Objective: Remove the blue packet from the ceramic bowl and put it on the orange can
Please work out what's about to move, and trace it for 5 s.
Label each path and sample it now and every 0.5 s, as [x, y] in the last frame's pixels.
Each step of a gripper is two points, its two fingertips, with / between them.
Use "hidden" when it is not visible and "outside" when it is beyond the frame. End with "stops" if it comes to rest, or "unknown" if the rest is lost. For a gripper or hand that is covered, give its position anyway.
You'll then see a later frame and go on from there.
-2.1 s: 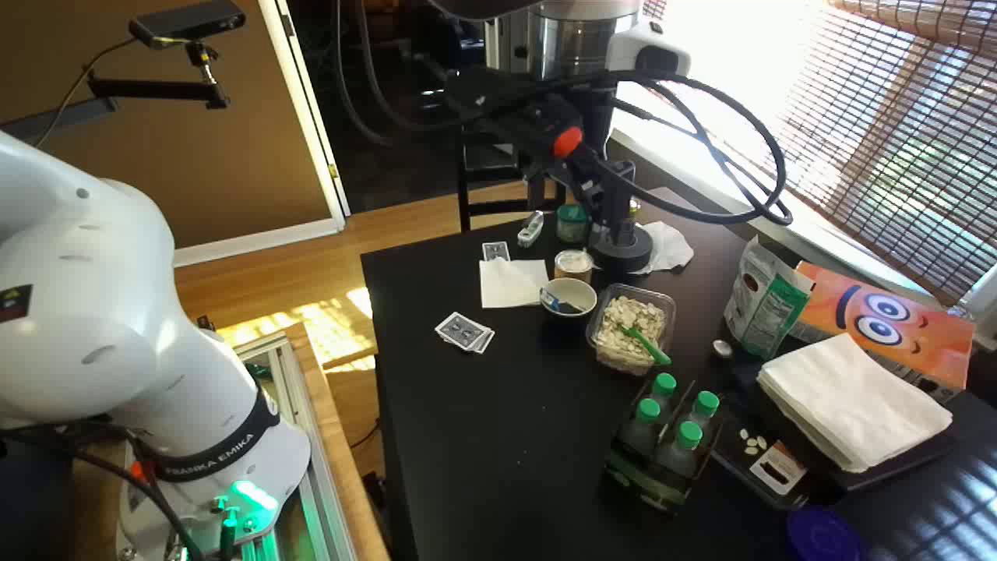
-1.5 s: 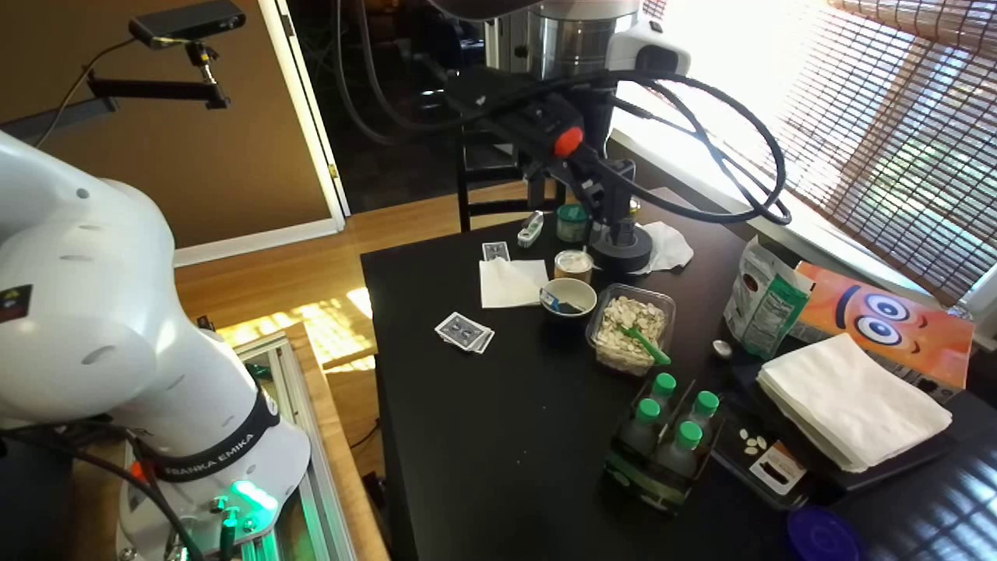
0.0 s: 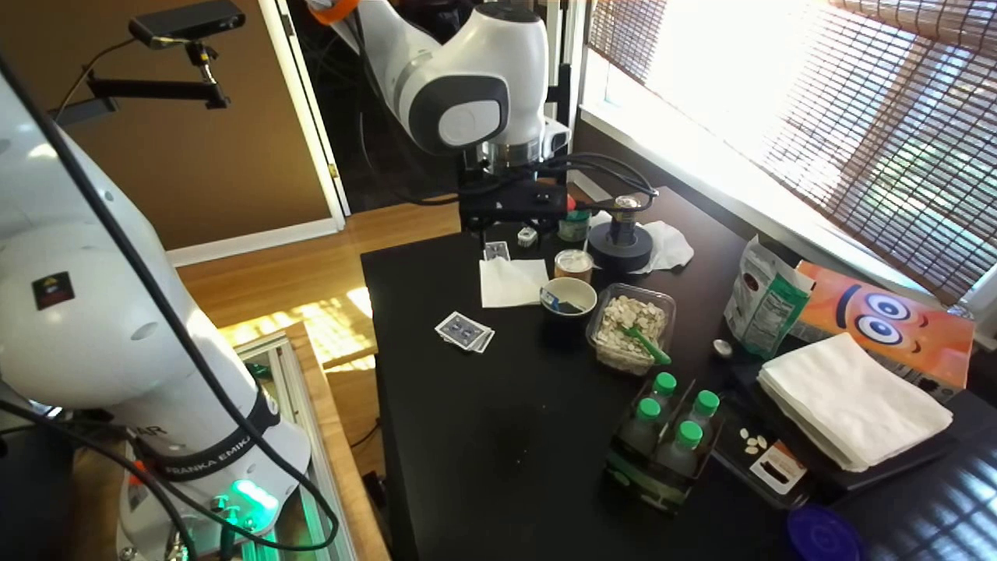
blue snack packet: [558, 304] [558, 304] [558, 304] [558, 304] [558, 304] [558, 304] [559, 304] [570, 286] [597, 248] [579, 238] [590, 248]
gripper: [537, 248]/[487, 247] [542, 237]/[494, 249] [543, 257]/[506, 279] [581, 275]/[543, 295] [579, 281]/[542, 302] [569, 292]/[548, 304] [559, 298]/[558, 299] [565, 269]/[565, 269] [602, 226]/[602, 226] [569, 216]/[569, 216] [594, 220]/[593, 220]

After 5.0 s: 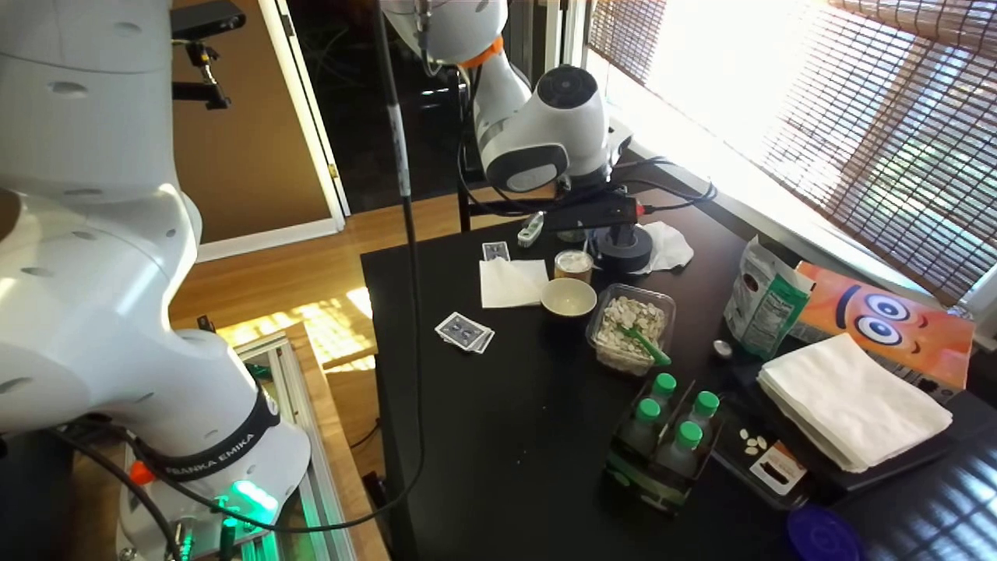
blue snack packet: [590, 248] [602, 252] [629, 274] [617, 272] [589, 250] [582, 235] [588, 239] [596, 249] stops
gripper: [594, 220]/[593, 220] [611, 224]/[610, 224] [636, 247]/[636, 247] [612, 242]/[611, 242] [592, 231]/[591, 231] [586, 212]/[585, 212] [591, 213]/[591, 213] [602, 225]/[602, 225] [599, 228]/[599, 228] [600, 221]/[600, 221] [591, 219]/[591, 219]

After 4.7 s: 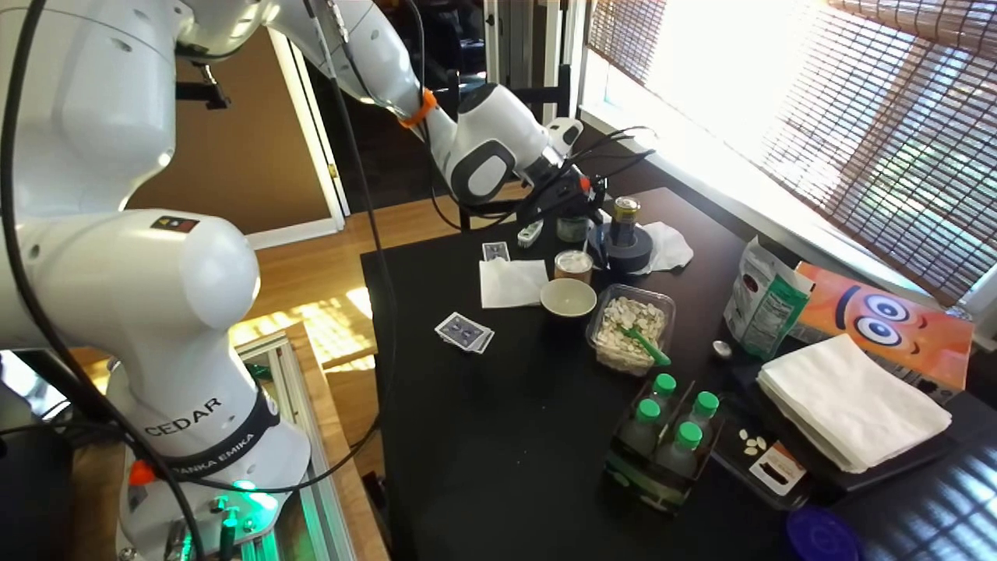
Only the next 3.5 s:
blue snack packet: [598, 248] [588, 251] [579, 254] [570, 260] stops
gripper: [599, 218]/[598, 218] [583, 225]/[582, 225] [561, 243]/[560, 243] [540, 252]/[539, 252] [535, 263]/[535, 263] [544, 252]/[543, 252] [547, 249]/[544, 250] [572, 231]/[548, 233]

